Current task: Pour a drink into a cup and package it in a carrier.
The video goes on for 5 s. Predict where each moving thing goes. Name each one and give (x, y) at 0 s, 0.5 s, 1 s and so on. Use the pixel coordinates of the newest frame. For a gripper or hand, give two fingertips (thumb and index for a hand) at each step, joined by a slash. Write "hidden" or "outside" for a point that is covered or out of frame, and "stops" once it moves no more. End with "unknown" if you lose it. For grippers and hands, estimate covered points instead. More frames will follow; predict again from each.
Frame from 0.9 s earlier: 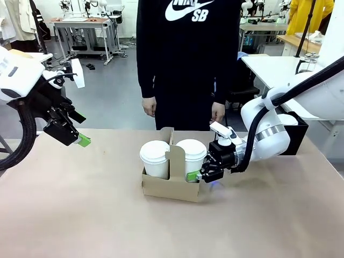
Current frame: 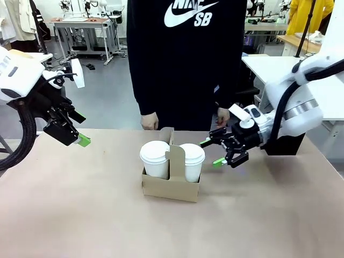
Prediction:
brown cardboard cup carrier: (171, 171) (171, 171) (171, 171) (171, 171) (171, 171) (171, 171) (174, 159) (201, 118) (239, 82) (275, 74) (301, 69)
white lidded paper cup: (155, 160) (155, 160) (155, 160) (155, 160) (155, 160) (155, 160) (161, 147) (193, 108) (239, 73) (283, 66) (311, 62)
white lidded paper cup: (191, 163) (191, 163) (191, 163) (191, 163) (191, 163) (191, 163) (195, 150) (214, 107) (230, 73) hidden (293, 62)
hand on the left: (156, 128)/(153, 131) (151, 128)/(147, 131) (145, 128)/(141, 131) (140, 128)/(135, 131) (154, 134)/(148, 136) (168, 139)/(161, 141) (183, 128)/(175, 129) (212, 87)/(206, 90) (250, 52)/(246, 56) (287, 46)/(286, 50) (315, 45)/(316, 48)
hand on the right: (219, 124)/(221, 127) (217, 125)/(219, 128) (215, 125)/(217, 129) (213, 126)/(215, 130) (215, 120)/(216, 124) (217, 114)/(217, 118) outside outside outside outside outside
robot's right gripper: (198, 149)/(210, 166) (246, 126)/(244, 143) (298, 130)/(279, 138) stops

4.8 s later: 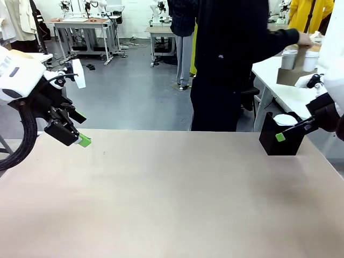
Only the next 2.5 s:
brown cardboard cup carrier: (297, 69) (308, 68) (318, 68) stops
white lidded paper cup: (289, 61) (299, 63) (310, 65) (313, 66) stops
hand on the left: (311, 44)/(312, 47) (320, 47)/(322, 50) (329, 51)/(331, 53) (306, 69)/(307, 72) (275, 90)/(273, 95) (256, 103)/(253, 109)

